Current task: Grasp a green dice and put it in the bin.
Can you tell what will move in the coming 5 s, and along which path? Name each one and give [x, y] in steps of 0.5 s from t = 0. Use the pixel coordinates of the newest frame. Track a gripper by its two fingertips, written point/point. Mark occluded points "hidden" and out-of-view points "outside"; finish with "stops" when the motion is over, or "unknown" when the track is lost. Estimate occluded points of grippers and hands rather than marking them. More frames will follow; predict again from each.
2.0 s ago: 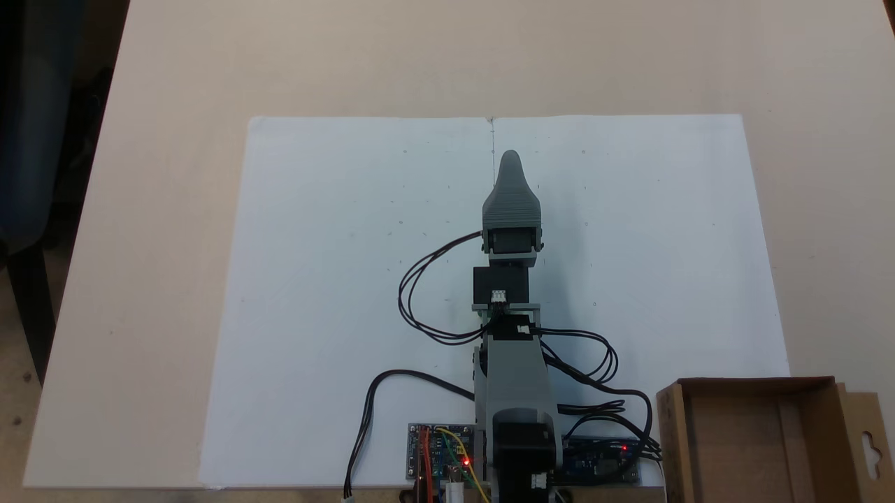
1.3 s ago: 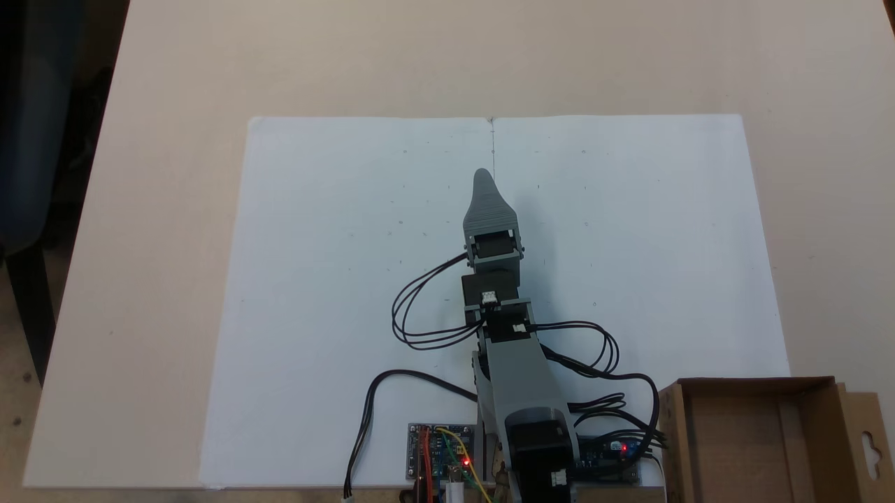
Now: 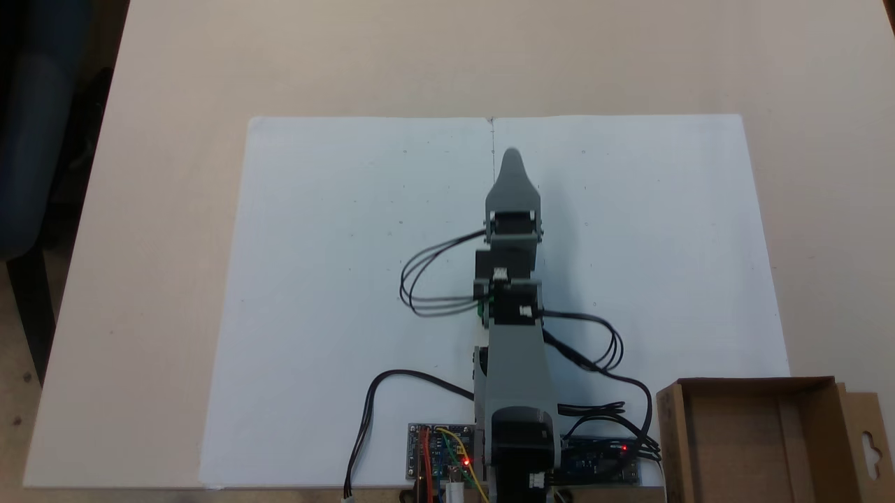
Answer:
gray robot gripper: [512, 148]/[512, 159] [528, 151]/[527, 165] [528, 188]/[526, 205] [516, 234]/[515, 252] [509, 254]/[510, 278] [506, 258]/[509, 291] [498, 263]/[502, 314] [495, 258]/[501, 313] [497, 265]/[502, 318] [498, 271]/[502, 320] [498, 279]/[502, 319]

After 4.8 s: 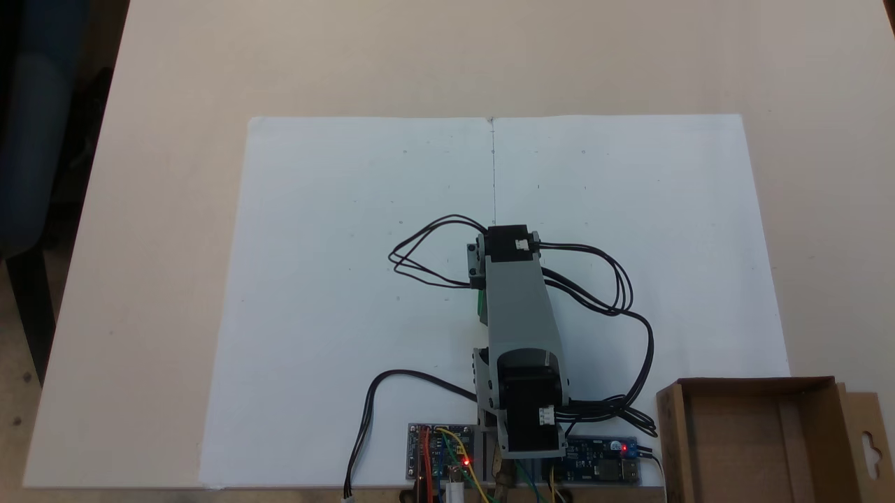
green dice: [496, 298] [496, 298] hidden hidden hidden hidden hidden [762, 440] [777, 455] [783, 461] [783, 461]
gray robot gripper: [498, 274]/[502, 320] [498, 286]/[502, 319] [496, 286]/[500, 319] [504, 273]/[506, 305] [577, 227]/[567, 255] [698, 248]/[671, 264] [775, 402]/[739, 399] [790, 447]/[740, 436] [828, 345]/[782, 350] [770, 192]/[737, 217] [633, 96]/[620, 125]

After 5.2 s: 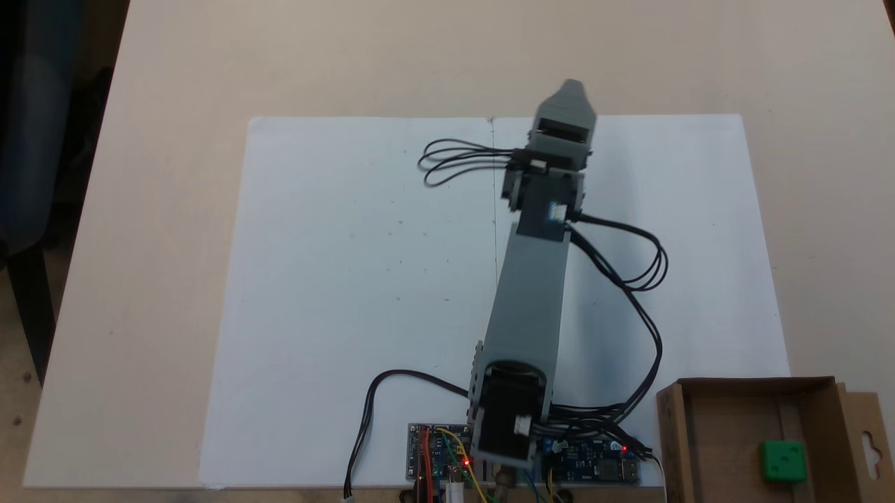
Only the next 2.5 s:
gray robot gripper: [573, 81]/[569, 108] [528, 153]/[527, 170] [513, 183]/[513, 195] [513, 177]/[513, 188] [515, 164]/[515, 175] [516, 151]/[516, 162]

